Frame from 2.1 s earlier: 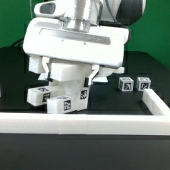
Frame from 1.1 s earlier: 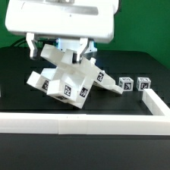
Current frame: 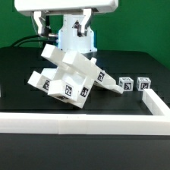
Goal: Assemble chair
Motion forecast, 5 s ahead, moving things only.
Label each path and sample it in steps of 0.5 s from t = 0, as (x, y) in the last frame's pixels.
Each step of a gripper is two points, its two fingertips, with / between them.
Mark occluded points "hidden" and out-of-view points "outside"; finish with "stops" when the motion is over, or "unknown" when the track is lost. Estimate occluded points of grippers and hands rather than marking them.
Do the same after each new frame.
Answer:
white chair assembly: (74, 76) (74, 76) (74, 76) (74, 76) (73, 77) (69, 78) (67, 79) stops
gripper: (47, 36)/(79, 35) (42, 37)/(72, 36) (52, 43)/(78, 43) (49, 44)/(75, 44) (35, 49)/(61, 51) (21, 54)/(47, 58) (14, 62)/(38, 67) (18, 56)/(44, 60) (22, 46)/(49, 49) (42, 41)/(72, 42) (52, 44)/(82, 44)

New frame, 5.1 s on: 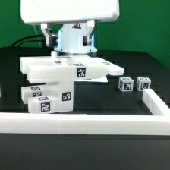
gripper: (54, 45)/(83, 45) (85, 38)/(115, 36) (89, 37)/(120, 35) (129, 44)/(157, 43) (136, 48)/(164, 48) (143, 60)/(168, 62) (139, 64)/(166, 64) (141, 67)/(167, 66) (142, 72)/(168, 72) (143, 74)/(168, 73) (142, 75)/(167, 75)

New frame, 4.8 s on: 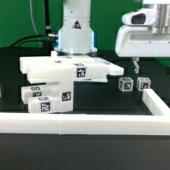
white cube nut with markers: (144, 84) (144, 84) (144, 84) (144, 84) (145, 83) (146, 83) (148, 64) (133, 49) (123, 51) (98, 45) (85, 43)
white cube nut with markers: (126, 84) (126, 84) (124, 84) (122, 83) (121, 83) stops
gripper: (142, 73)/(167, 73) (143, 80)/(167, 81) (139, 85)/(163, 86) (135, 86)/(158, 87) (138, 86)/(157, 86) (142, 86)/(152, 86) (145, 66)/(156, 66) (128, 50)/(140, 50) (123, 50)/(135, 50) (90, 46)/(103, 46) (79, 44)/(93, 44)

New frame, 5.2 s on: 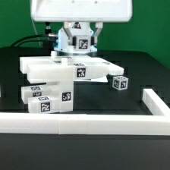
white chair assembly: (67, 79) (67, 79) (67, 79) (68, 79) (68, 79) (62, 79) (62, 79) (62, 79) (62, 79) (61, 79) (60, 79)
white cube nut with markers: (83, 44) (65, 47) (63, 49) (67, 52) (67, 54) (60, 55) (60, 55) (60, 55) (59, 55) (56, 55) (55, 55)
gripper: (71, 46)/(84, 46) (50, 52)/(64, 52) (54, 52)/(68, 52) (61, 55)/(75, 55) (60, 56)/(74, 57) (52, 57)/(68, 57) (44, 56)/(75, 58) (45, 52)/(76, 50) (40, 54)/(72, 53) (46, 54)/(60, 54) (46, 54)/(60, 54)

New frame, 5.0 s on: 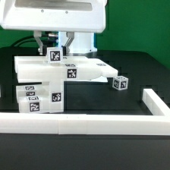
white chair assembly: (60, 79) (60, 80) (60, 80) (57, 80) stops
white cube nut with markers: (55, 55) (53, 55) (53, 55) (50, 56) stops
gripper: (46, 54)/(60, 54) (47, 54)/(60, 55) (49, 55)/(58, 55) (46, 55)/(53, 55) (43, 55)/(65, 55) (37, 56)/(67, 56) (34, 56)/(66, 56) (39, 57)/(71, 55) (32, 57)/(64, 54) (33, 57)/(59, 54) (40, 56)/(53, 55)

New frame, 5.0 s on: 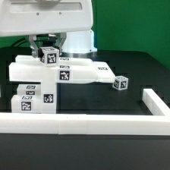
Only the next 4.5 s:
white chair assembly: (56, 80) (54, 80) stops
white cube nut with markers: (49, 56) (46, 56) (44, 57) (44, 57) (46, 57) (46, 57) (46, 57) (46, 57) (45, 57) (44, 57)
gripper: (40, 56)/(53, 55) (38, 56)/(52, 56) (38, 56)/(52, 56) (43, 56)/(51, 57) (45, 56)/(51, 58) (40, 56)/(57, 59) (32, 58)/(61, 59) (29, 59)/(62, 59) (37, 59)/(51, 59) (38, 59)/(51, 59)

